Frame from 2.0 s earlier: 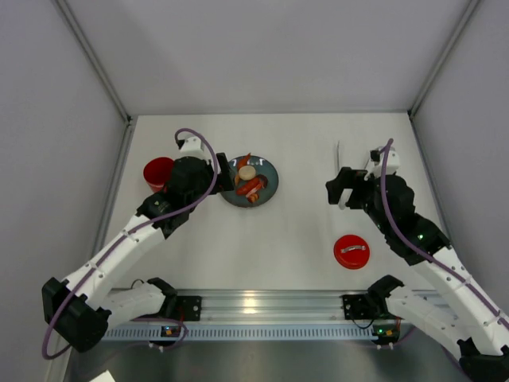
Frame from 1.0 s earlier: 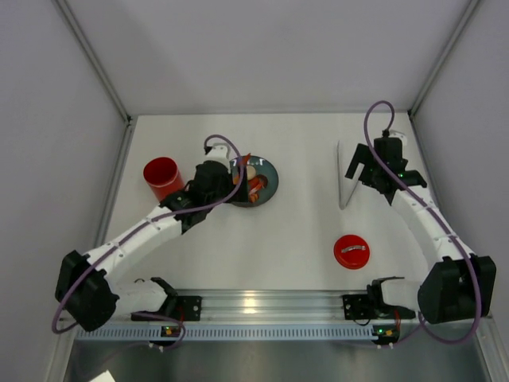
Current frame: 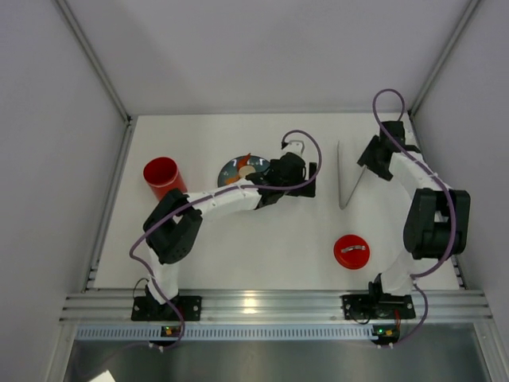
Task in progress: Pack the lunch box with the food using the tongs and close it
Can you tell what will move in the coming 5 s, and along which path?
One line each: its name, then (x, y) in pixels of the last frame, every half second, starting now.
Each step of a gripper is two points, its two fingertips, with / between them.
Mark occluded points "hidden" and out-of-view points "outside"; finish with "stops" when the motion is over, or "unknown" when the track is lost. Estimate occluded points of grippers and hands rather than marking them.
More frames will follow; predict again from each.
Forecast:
metal tongs: (348, 174) (348, 174) (343, 166) (322, 156) (310, 158) (303, 154) (304, 149) (302, 147) (303, 147) (300, 148) (295, 150)
robot's left gripper: (288, 184)/(314, 188) (284, 181)/(310, 185) (277, 184)/(303, 188) (274, 185)/(292, 190) (292, 184)/(300, 193) (300, 178)/(302, 185) (301, 171)/(302, 178) (300, 168)/(300, 173) (299, 167)/(299, 172) (296, 168)/(297, 171) (293, 168)/(296, 173)
robot's right gripper: (363, 166)/(379, 175) (363, 175)/(365, 176) (354, 170)/(355, 171) (323, 158)/(324, 159) (309, 157)/(309, 157) (300, 150)/(300, 150) (299, 143)/(299, 143) (297, 141)/(297, 141) (297, 140)/(297, 140) (295, 141)/(295, 142) (292, 144)/(292, 144)

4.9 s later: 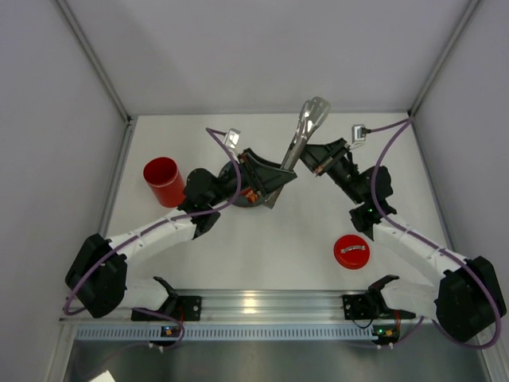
metal tongs: (295, 150) (294, 149) (290, 150) (271, 144) (244, 149) (234, 165) (236, 173) (240, 181) stops
robot's left gripper: (293, 168)/(296, 173) (292, 167)/(295, 170) (289, 166)/(292, 169) (271, 156)/(280, 158) (240, 163)/(248, 163) (229, 178)/(241, 178) (224, 184)/(242, 184) (226, 193)/(245, 194) (229, 200)/(247, 202) (232, 199)/(248, 201) (234, 199)/(247, 200)
robot's right gripper: (292, 144)/(292, 144) (291, 143)/(291, 143) (299, 141)/(299, 144) (326, 149)/(333, 153) (336, 169)/(349, 173) (339, 174)/(350, 178) (338, 177)/(351, 180) (337, 177)/(350, 181) (336, 178)/(349, 181) stops

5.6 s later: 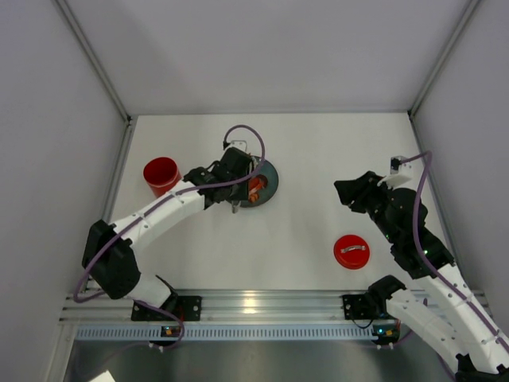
metal tongs: (243, 181) (231, 176) (205, 178) (176, 195) (163, 199) (167, 201) (175, 189) (190, 172) (218, 177) (222, 191) (224, 192)
round beige bun: (247, 165) (236, 153) (208, 149) (173, 164) (155, 168) (161, 174) hidden hidden hidden hidden hidden
robot's left gripper: (236, 192)/(245, 193) (227, 187)/(237, 187) (198, 188)/(209, 187) (170, 206)/(181, 203) (159, 214)/(171, 209) (160, 214)/(175, 207) (160, 210)/(176, 204) (185, 181)/(200, 178) (207, 188)/(223, 188) (209, 205)/(225, 206) (213, 203)/(229, 204)
robot's right gripper: (336, 181)/(345, 183) (335, 183)/(343, 185) (330, 184)/(338, 186) (324, 184)/(331, 186) stops

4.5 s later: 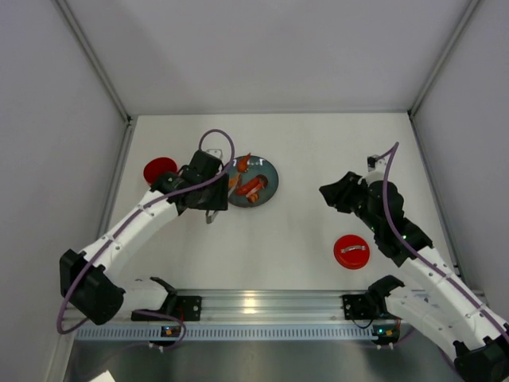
metal tongs: (222, 192) (224, 192) (226, 193) (226, 193) (226, 191) (216, 181) (197, 177) (180, 184) (167, 190) stops
orange fried chicken piece: (233, 181) (234, 181) (234, 181) (235, 180) (234, 176) (223, 162) (201, 151) (180, 156) (162, 160) (162, 162) hidden
robot's left gripper: (210, 205)/(226, 206) (214, 204)/(229, 204) (214, 204)/(230, 205) (216, 205)/(228, 206) (217, 205)/(227, 206) (211, 191)/(222, 192) (176, 184)/(188, 182) (163, 200)/(174, 196) (163, 205)/(174, 201) stops

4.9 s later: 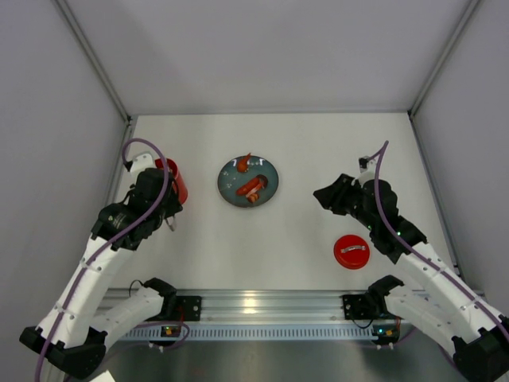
metal tongs: (165, 192) (168, 185) (209, 181) (226, 190) (233, 201) (235, 202) (235, 198) (233, 195) (234, 195) (230, 187) (220, 182)
red sausage: (248, 186) (248, 186) (248, 186) (248, 186) (248, 186) (248, 185) (247, 181) (244, 176) (244, 175) (237, 165) (223, 159)
robot's left gripper: (160, 205)/(174, 200) (163, 202)/(176, 198) (197, 188)/(208, 187) (220, 210)/(233, 211) (222, 211)/(236, 213) (223, 212)/(237, 214) (222, 207)/(235, 209) (220, 205)/(234, 207) (226, 207)/(234, 208) (224, 199)/(232, 200) (214, 194)/(223, 195)

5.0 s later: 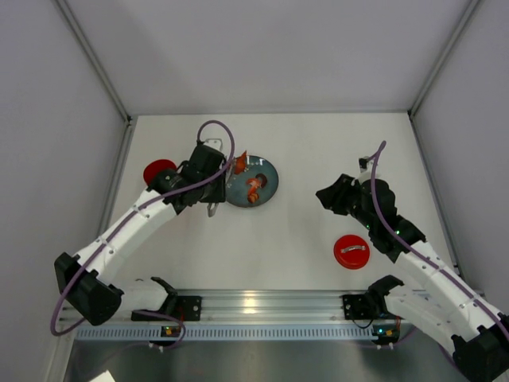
metal tongs: (221, 182) (195, 178) (170, 180) (163, 193) (161, 200) (161, 202) (160, 204) (160, 204) (160, 204) (165, 190) (206, 174)
red sausage: (225, 159) (197, 151) (169, 149) (161, 165) (158, 172) (158, 174) hidden hidden hidden hidden hidden
robot's left gripper: (215, 194)/(224, 195) (192, 183)/(202, 182) (165, 192)/(175, 189) (157, 205)/(167, 202) (157, 211)/(167, 208) (157, 213)/(167, 210) (157, 215)/(166, 211) (157, 215)/(166, 212) (156, 216)/(168, 212) (157, 212)/(174, 207) (197, 180)/(211, 179)

